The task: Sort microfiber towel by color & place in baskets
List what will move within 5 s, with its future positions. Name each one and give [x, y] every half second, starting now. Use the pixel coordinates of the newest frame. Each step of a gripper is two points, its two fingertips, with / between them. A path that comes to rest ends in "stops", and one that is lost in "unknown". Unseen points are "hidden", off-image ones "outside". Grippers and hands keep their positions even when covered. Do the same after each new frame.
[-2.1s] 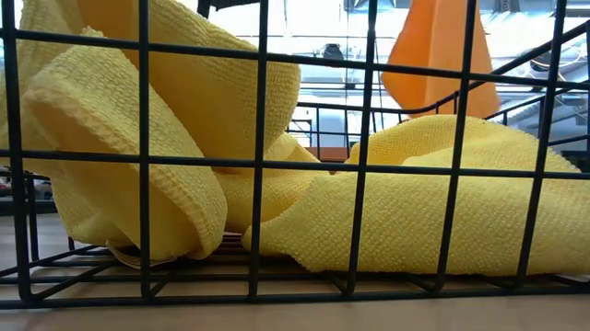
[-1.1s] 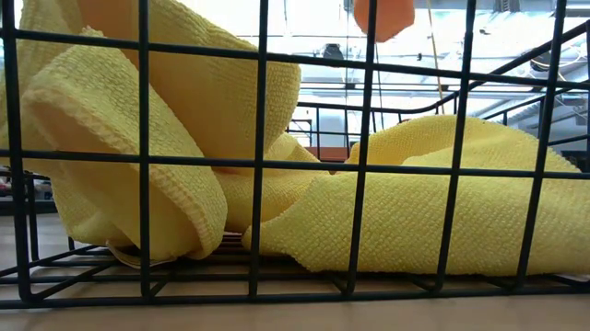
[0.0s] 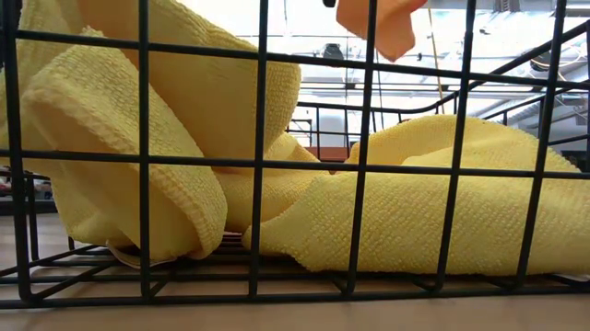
orange microfiber towel: [381, 13] [363, 28] [345, 43] [338, 49] [343, 41] [340, 39] [341, 53] [354, 62] [374, 67] [376, 65] [379, 63]
robot's left gripper: outside outside [337, 5]/[338, 4] [339, 6]/[340, 5] outside outside [284, 48]/[294, 35] [252, 123]/[258, 116] [278, 148]/[274, 149] [285, 160]/[282, 162] [291, 153]/[291, 153]
robot's right gripper: outside outside outside outside/[376, 4] outside/[349, 24] [326, 9]/[327, 20] [338, 42]/[338, 42] [323, 79]/[323, 79] [361, 64]/[361, 64] [367, 60]/[367, 60] [367, 60]/[367, 60]

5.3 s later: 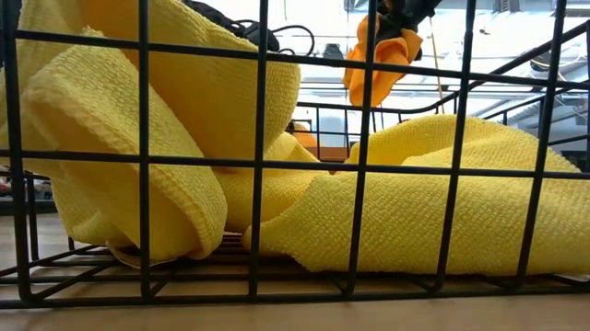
orange microfiber towel: [380, 62] [379, 61] [379, 60] [370, 62] [323, 104] [321, 141] [324, 141] [323, 138] stops
robot's left gripper: [292, 127]/[292, 127] [281, 142]/[281, 142] [287, 145]/[292, 143] [262, 138]/[274, 131] [254, 102]/[267, 89] [258, 102]/[270, 89] [259, 102]/[270, 89] [258, 103]/[270, 90] [260, 101]/[272, 88] stops
robot's right gripper: [366, 59]/[366, 59] [365, 58]/[365, 59] [365, 58]/[365, 59] [355, 61]/[355, 61] [313, 101]/[313, 101] [302, 155]/[302, 156] [308, 159]/[315, 163] [299, 121]/[310, 131] [302, 119]/[310, 129] [307, 127]/[311, 130] [308, 116]/[315, 123]

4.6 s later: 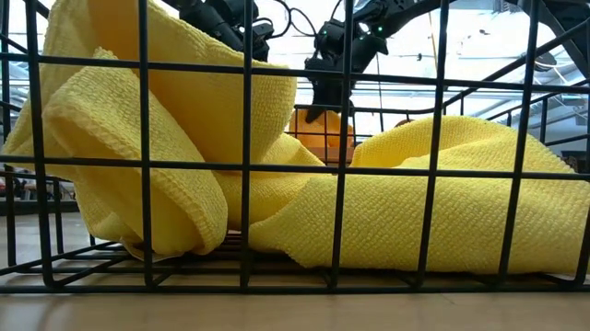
robot's left gripper: [263, 100]/[274, 87] [263, 100]/[274, 87] [263, 100]/[274, 87] [263, 100]/[274, 87] [263, 100]/[274, 87] [266, 97]/[277, 83] [263, 93]/[274, 77] [248, 83]/[259, 68] [241, 83]/[252, 69] stops
robot's right gripper: [306, 122]/[309, 126] [309, 115]/[317, 122] [313, 109]/[321, 115] [318, 120]/[322, 124] [339, 113]/[345, 119] [306, 169]/[307, 169] [303, 193]/[303, 193] [305, 169]/[305, 169] [312, 177]/[312, 177] [303, 170]/[303, 170] [306, 196]/[306, 196]

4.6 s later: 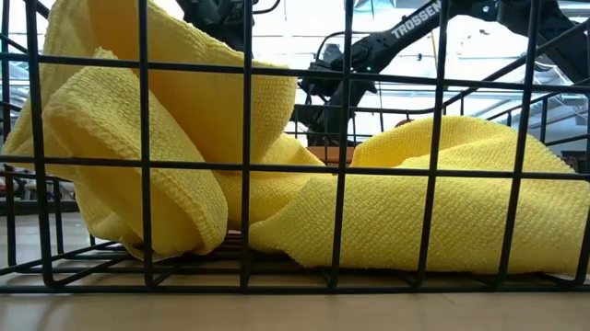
robot's left gripper: [242, 80]/[252, 65] [242, 80]/[253, 64] [243, 79]/[253, 63] [247, 78]/[258, 64] [242, 81]/[253, 70] [272, 51]/[276, 39] [255, 29]/[255, 28] [223, 59]/[223, 59] [195, 108]/[195, 108] [180, 122]/[180, 122] [166, 124]/[166, 124]
robot's right gripper: [304, 170]/[304, 170] [307, 197]/[307, 197] [311, 173]/[311, 173] [300, 177]/[300, 177] [307, 163]/[307, 163] [327, 38]/[327, 38] outside [416, 74]/[416, 74] [420, 111]/[420, 111] [425, 119]/[425, 119] [428, 105]/[428, 105]

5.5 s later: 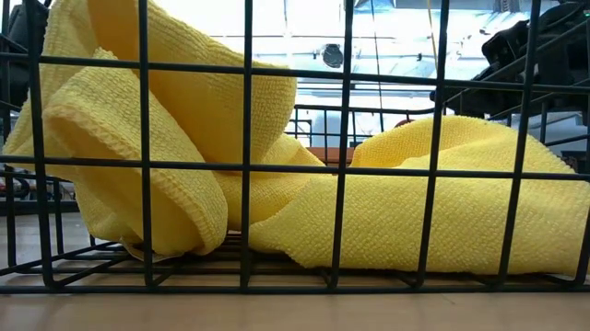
robot's left gripper: [161, 121]/[161, 121] [157, 91]/[157, 91] [157, 83]/[157, 83] [157, 85]/[157, 85] [155, 83]/[155, 83] [151, 79]/[151, 79] [144, 70]/[144, 70] [145, 70]/[143, 69] stops
robot's right gripper: [429, 95]/[429, 95] [436, 77]/[436, 77] [443, 81]/[443, 81] [463, 77]/[463, 77] [469, 71]/[469, 71] [469, 75]/[469, 75] [469, 68]/[469, 68] [468, 81]/[468, 81] stops

